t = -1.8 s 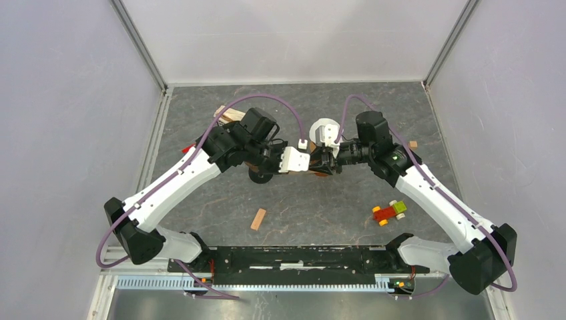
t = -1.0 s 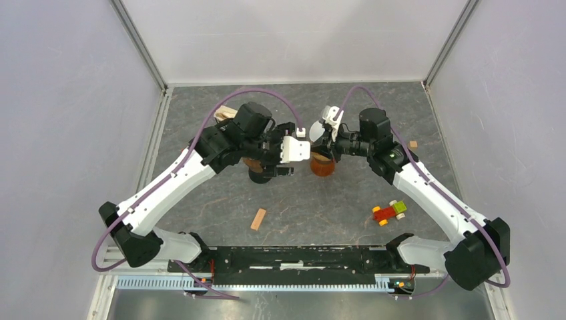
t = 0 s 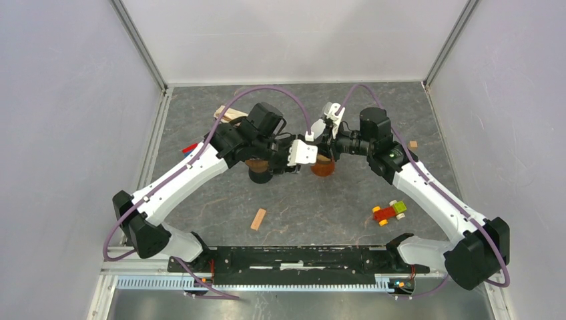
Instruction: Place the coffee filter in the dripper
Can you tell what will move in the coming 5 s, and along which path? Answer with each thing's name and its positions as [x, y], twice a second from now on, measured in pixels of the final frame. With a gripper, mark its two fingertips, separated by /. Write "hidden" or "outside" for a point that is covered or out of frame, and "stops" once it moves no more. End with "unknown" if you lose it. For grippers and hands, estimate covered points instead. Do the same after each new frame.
brown paper coffee filter: [312, 154] [314, 150] [314, 150] [313, 149] [313, 149] [312, 149] [308, 149] [309, 153] [306, 145] [303, 136] [302, 133]
robot's left gripper: [300, 158]/[298, 173] [301, 170]/[300, 175] [301, 155]/[299, 172] [303, 166]/[303, 166] [301, 164]/[299, 172] [303, 146]/[301, 171] [292, 124]/[299, 153] [292, 132]/[298, 151] [294, 150]/[294, 150] [292, 131]/[292, 131] [289, 124]/[289, 124]
robot's right gripper: [307, 146]/[307, 146] [307, 142]/[307, 142] [306, 143]/[306, 143] [307, 143]/[307, 143] [309, 142]/[309, 142] [310, 143]/[310, 143] [308, 146]/[308, 146] [307, 147]/[307, 147] [308, 147]/[308, 147] [305, 131]/[314, 116] [304, 128]/[314, 115]

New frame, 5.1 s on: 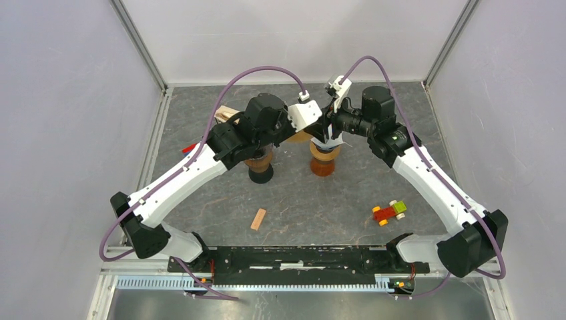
brown paper coffee filter: [302, 133] [303, 132] [302, 134] [301, 137] [301, 138] [302, 134] [302, 137] [302, 134] [297, 133] [286, 129] [261, 127]
robot's left gripper: [289, 123]/[289, 123] [291, 123]/[291, 123] [292, 125]/[292, 125] [290, 126]/[290, 126] [291, 125]/[291, 125] [291, 125]/[291, 125] [291, 125]/[291, 125] [291, 126]/[291, 126] [290, 123]/[290, 123] [276, 121]/[276, 121] [249, 128]/[249, 128]
robot's right gripper: [305, 128]/[314, 116] [308, 124]/[310, 122] [307, 126]/[310, 122] [311, 127]/[323, 112] [308, 129]/[314, 121] [309, 125]/[309, 125] [305, 130]/[312, 120] [306, 126]/[306, 125] [303, 132]/[309, 123] [306, 130]/[317, 108] [302, 140]/[308, 115]

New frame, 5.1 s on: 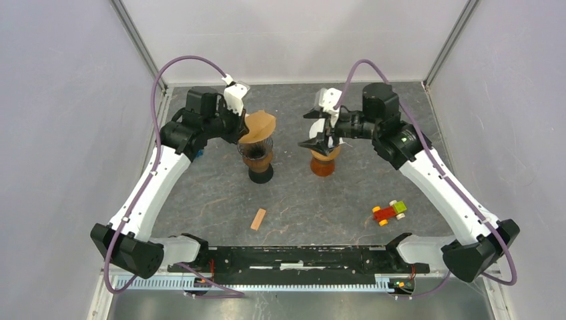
brown paper coffee filter: [257, 126] [256, 137] [256, 141] [256, 141] [254, 143] [251, 146] stops
robot's left gripper: [249, 130]/[249, 130] [249, 142]/[249, 142] [249, 145]/[249, 145] [249, 143]/[251, 145] [243, 141]/[251, 146] [243, 140]/[257, 149] [242, 136]/[258, 147] [235, 132]/[254, 143] [233, 133]/[252, 145] [233, 139]/[251, 150] [231, 141]/[250, 152]
robot's right gripper: [298, 143]/[303, 117] [275, 160]/[273, 133] [266, 166]/[261, 142] [267, 169]/[261, 146] [268, 173]/[261, 152] [266, 172]/[260, 151] [267, 175]/[262, 154] [265, 174]/[259, 152] [260, 176]/[254, 154] [259, 179]/[253, 159] [260, 180]/[254, 161]

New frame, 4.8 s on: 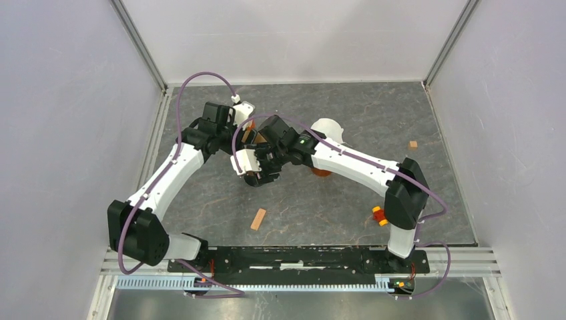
robot's left gripper: [231, 140]/[250, 151] [232, 141]/[250, 152] [230, 133]/[250, 146] [231, 133]/[251, 145] [230, 130]/[250, 142] [228, 134]/[247, 146] [229, 137]/[247, 148] [229, 138]/[247, 149] [229, 134]/[248, 147] [230, 132]/[249, 145] [228, 115]/[249, 129]
robot's right gripper: [260, 180]/[253, 160] [260, 180]/[254, 161] [257, 175]/[251, 152] [263, 171]/[256, 147] [261, 178]/[254, 156] [260, 180]/[254, 158] [260, 181]/[254, 159] [260, 181]/[253, 160] [257, 178]/[251, 155] [257, 177]/[251, 153] [260, 165]/[255, 138]

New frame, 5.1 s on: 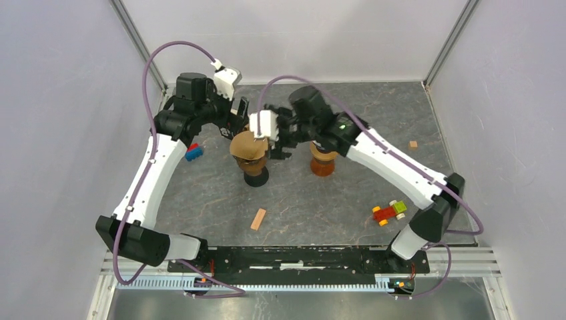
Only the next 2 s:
robot's left gripper: [226, 107]/[248, 120] [220, 85]/[244, 91] [204, 93]/[232, 100] [195, 100]/[224, 107] [196, 101]/[224, 108]
robot's right gripper: [268, 151]/[267, 123] [330, 108]/[351, 85] [360, 112]/[389, 96] [363, 104]/[394, 87] [361, 107]/[390, 89]

